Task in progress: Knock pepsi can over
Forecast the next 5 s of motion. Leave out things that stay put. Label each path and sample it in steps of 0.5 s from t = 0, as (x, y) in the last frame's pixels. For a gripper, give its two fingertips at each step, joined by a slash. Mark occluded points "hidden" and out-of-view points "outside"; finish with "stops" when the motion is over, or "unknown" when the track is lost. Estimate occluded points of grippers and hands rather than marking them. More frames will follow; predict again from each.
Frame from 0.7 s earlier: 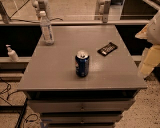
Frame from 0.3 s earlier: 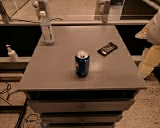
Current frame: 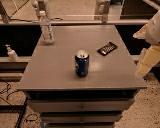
blue pepsi can: (82, 64) (82, 64) (82, 64) (82, 64) (82, 64) (82, 64) (80, 61) (77, 58) (72, 53) (68, 49) (68, 50)
robot gripper: (138, 75)/(134, 37) (123, 76)/(123, 39) (107, 74)/(110, 40) (105, 73)/(108, 38) (97, 72)/(102, 39) (88, 73)/(95, 42) (80, 68)/(88, 39) (74, 61)/(81, 33) (67, 46)/(75, 20) (62, 33)/(71, 8) (62, 32)/(73, 7)

